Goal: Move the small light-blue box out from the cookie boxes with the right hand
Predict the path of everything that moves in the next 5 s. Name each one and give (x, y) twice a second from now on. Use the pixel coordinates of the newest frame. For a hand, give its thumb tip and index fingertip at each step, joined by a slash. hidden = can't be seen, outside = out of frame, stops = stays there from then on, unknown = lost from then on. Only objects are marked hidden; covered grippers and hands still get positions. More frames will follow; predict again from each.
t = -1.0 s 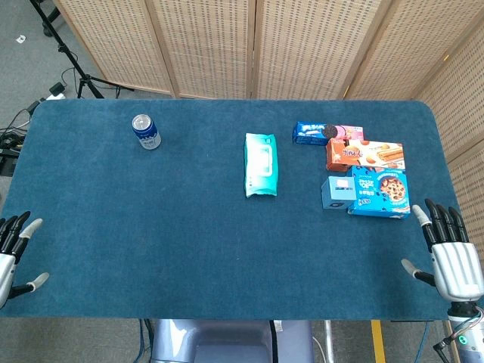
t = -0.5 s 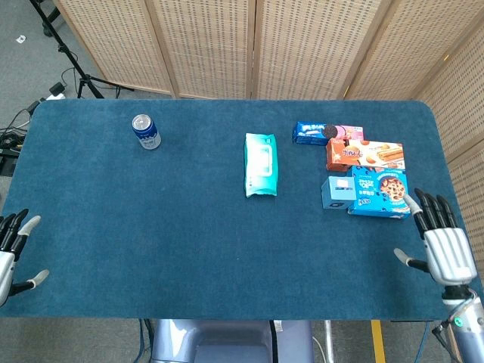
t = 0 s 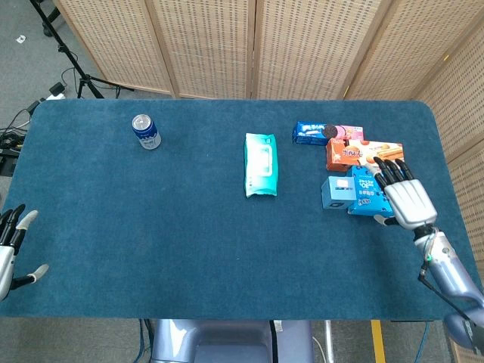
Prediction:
small light-blue box: (339, 193) (339, 193) (337, 194) (320, 203) (289, 227) (277, 237) (278, 237) (278, 237) (283, 246) (307, 262) (308, 252)
right robot hand: (375, 216)/(366, 165) (360, 211)/(345, 162) (341, 208)/(332, 172) (319, 217)/(310, 185) (290, 242)/(276, 210) (283, 254)/(264, 220) (295, 261)/(265, 217) (285, 256)/(261, 219) (284, 259)/(268, 227) (305, 268)/(291, 235) (307, 255)/(289, 206)

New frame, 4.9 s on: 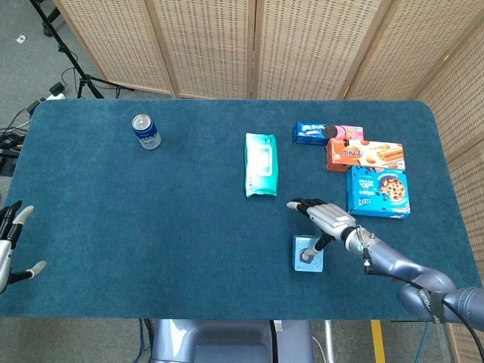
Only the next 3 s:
small light-blue box: (308, 253) (309, 247) (309, 247) (307, 250) (300, 259) (298, 268) (301, 260)
right robot hand: (304, 253)/(287, 205) (317, 262)/(294, 210) (316, 265)/(293, 217) (312, 269)/(291, 226) (304, 275)/(288, 235) (300, 276)/(286, 243) (303, 265)/(288, 225)

